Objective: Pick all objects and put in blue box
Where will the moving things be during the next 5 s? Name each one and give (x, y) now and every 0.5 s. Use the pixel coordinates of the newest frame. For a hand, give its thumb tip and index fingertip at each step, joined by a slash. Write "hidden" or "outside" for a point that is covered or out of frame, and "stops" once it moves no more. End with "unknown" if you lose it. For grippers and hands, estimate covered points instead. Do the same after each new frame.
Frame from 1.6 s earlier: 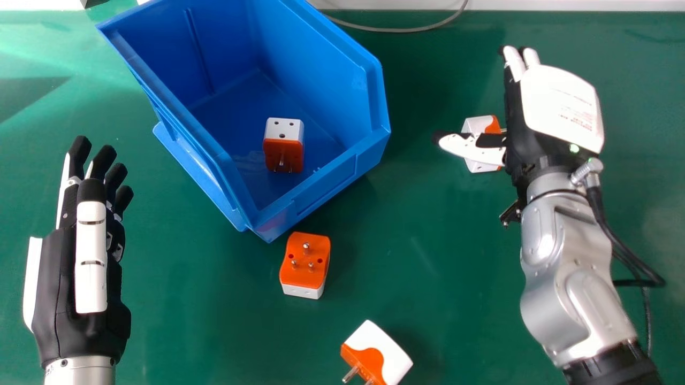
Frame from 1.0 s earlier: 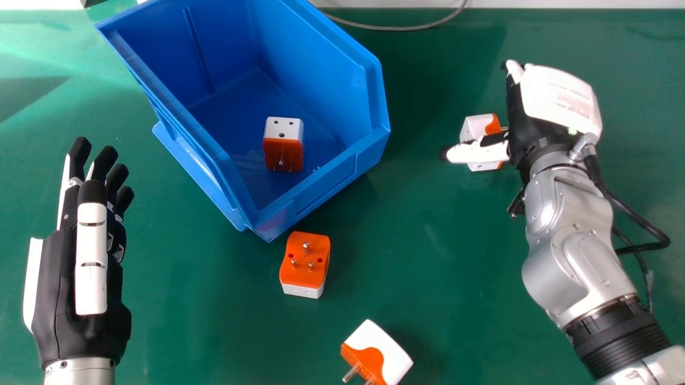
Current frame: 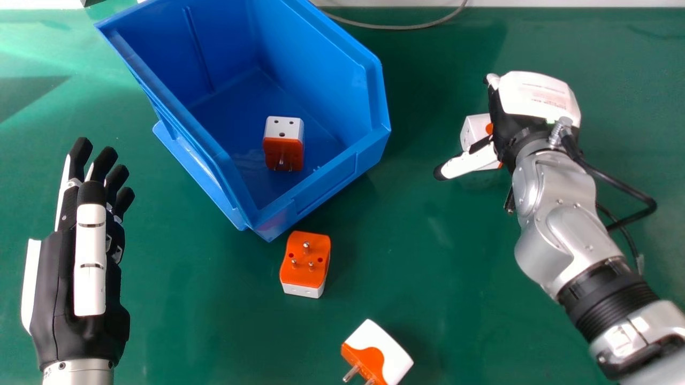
left robot hand: (92, 186)/(82, 142) (85, 185)/(75, 142) (78, 184)/(67, 141) (72, 183)/(60, 142) (67, 186)/(58, 144) stops
right robot hand: (438, 173)/(486, 81) (445, 175)/(488, 90) (452, 176)/(491, 99) (460, 177)/(492, 107) (467, 177)/(491, 111) (474, 176)/(489, 115) (476, 176)/(492, 116) (477, 176)/(494, 117) (478, 177)/(496, 119) (478, 178)/(496, 120) (473, 177)/(493, 115)

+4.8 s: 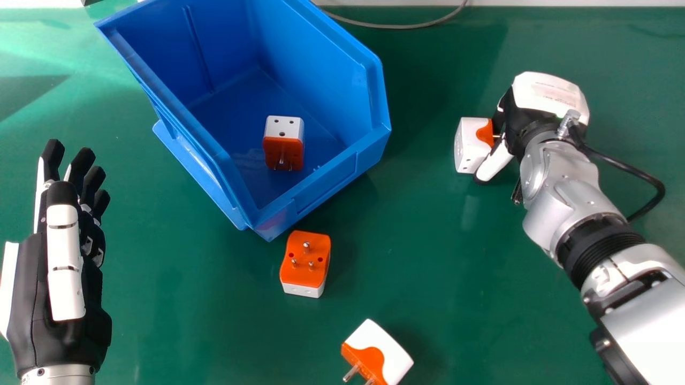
left robot hand: (62, 186)/(55, 144) (62, 186)/(55, 144) (62, 187)/(55, 144) (62, 187)/(55, 144) (61, 189)/(54, 147) (56, 188)/(49, 147) (52, 188)/(45, 147) (48, 188)/(42, 147) (40, 186)/(36, 145) (42, 185)/(39, 143) (47, 185)/(41, 144)
right robot hand: (478, 179)/(496, 121) (465, 175)/(490, 106) (451, 171)/(484, 91) (439, 169)/(477, 81) (439, 173)/(474, 90) (441, 179)/(473, 100) (446, 184)/(474, 109) (450, 188)/(471, 117) (453, 187)/(458, 118) (460, 178)/(467, 110) (467, 173)/(471, 105)

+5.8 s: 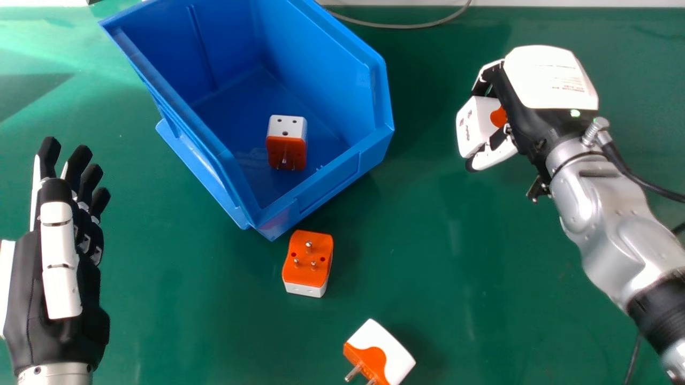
white and orange plug adapter: (481, 127) (467, 138) (453, 149) (399, 164) (338, 166) (298, 137) (270, 112) (270, 125) (271, 133) (272, 132) (269, 143)
left robot hand: (55, 183)/(50, 141) (59, 180)/(54, 139) (63, 177)/(58, 136) (64, 176)/(58, 136) (66, 176)/(59, 135) (70, 176)/(60, 135) (72, 178)/(62, 136) (71, 178)/(61, 137) (67, 182)/(60, 141) stops
right robot hand: (471, 166)/(477, 94) (455, 181)/(460, 100) (439, 197)/(443, 107) (386, 215)/(385, 122) (328, 218)/(320, 123) (292, 188)/(279, 97) (268, 160)/(252, 74) (270, 168)/(254, 90) (274, 170)/(256, 98) (274, 170)/(257, 98) (281, 173)/(260, 98)

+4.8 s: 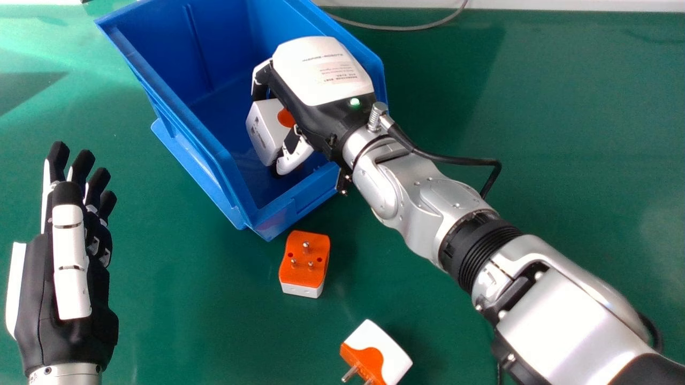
white and orange plug adapter: (273, 132) (262, 159) (258, 172) stops
left robot hand: (66, 186)/(60, 147) (65, 184)/(58, 143) (63, 184)/(59, 143) (66, 182)/(60, 141) (69, 182)/(64, 141) (73, 183)/(69, 142) (86, 186)/(77, 145) (93, 191)/(85, 150) (108, 198)/(99, 158) stops
right robot hand: (275, 169)/(258, 97) (289, 180)/(262, 98) (269, 190)/(253, 62) (257, 168)/(240, 30) (265, 158)/(236, 14) (291, 170)/(246, 24) (331, 246)/(295, 92) (361, 315)/(356, 153) (360, 352)/(358, 203) (357, 371)/(353, 233) (364, 383)/(353, 257)

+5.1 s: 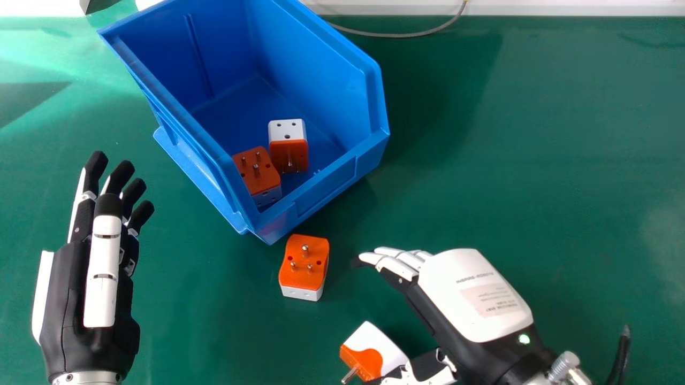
white and orange plug adapter: (376, 355) (372, 350) (366, 363) (358, 370) (354, 372) (354, 372) (354, 372) (354, 372) (354, 370) (354, 367) (353, 364)
left robot hand: (109, 198)/(98, 156) (105, 196)/(95, 153) (97, 190)/(88, 149) (92, 183)/(84, 144) (89, 178)/(79, 140) (87, 176)/(77, 138) (88, 175)/(77, 137) (90, 175)/(78, 136) (90, 173)/(78, 134) stops
right robot hand: (366, 384)/(353, 262) (359, 381)/(347, 264) (372, 384)/(348, 288) (387, 384)/(357, 305) (393, 384)/(363, 308) (380, 384)/(351, 315) (361, 384)/(331, 329) (352, 384)/(320, 335) (354, 384)/(322, 334) (357, 384)/(328, 331) (361, 384)/(333, 329)

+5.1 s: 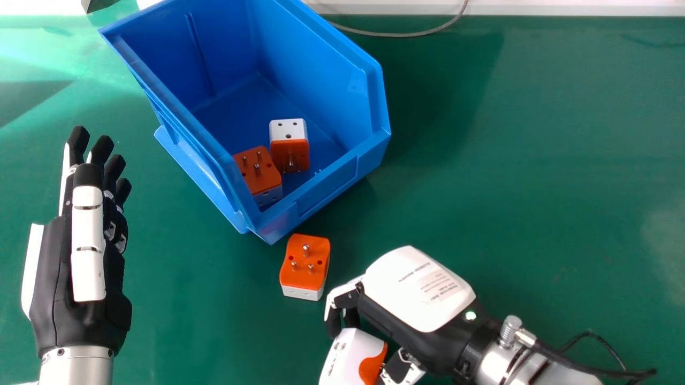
white and orange plug adapter: (353, 364) (359, 358) (362, 361) (364, 354) (361, 347) (359, 332) (356, 303) (358, 271) (340, 209) (305, 173) (274, 141)
right robot hand: (362, 384)/(334, 328) (367, 384)/(338, 325) (375, 384)/(344, 323) (378, 384)/(347, 312) (376, 378)/(344, 303) (375, 364)/(342, 286) (372, 337)/(339, 255) (372, 306)/(341, 221) (356, 243)/(329, 159) (320, 205)/(294, 125) (286, 171)/(264, 96)

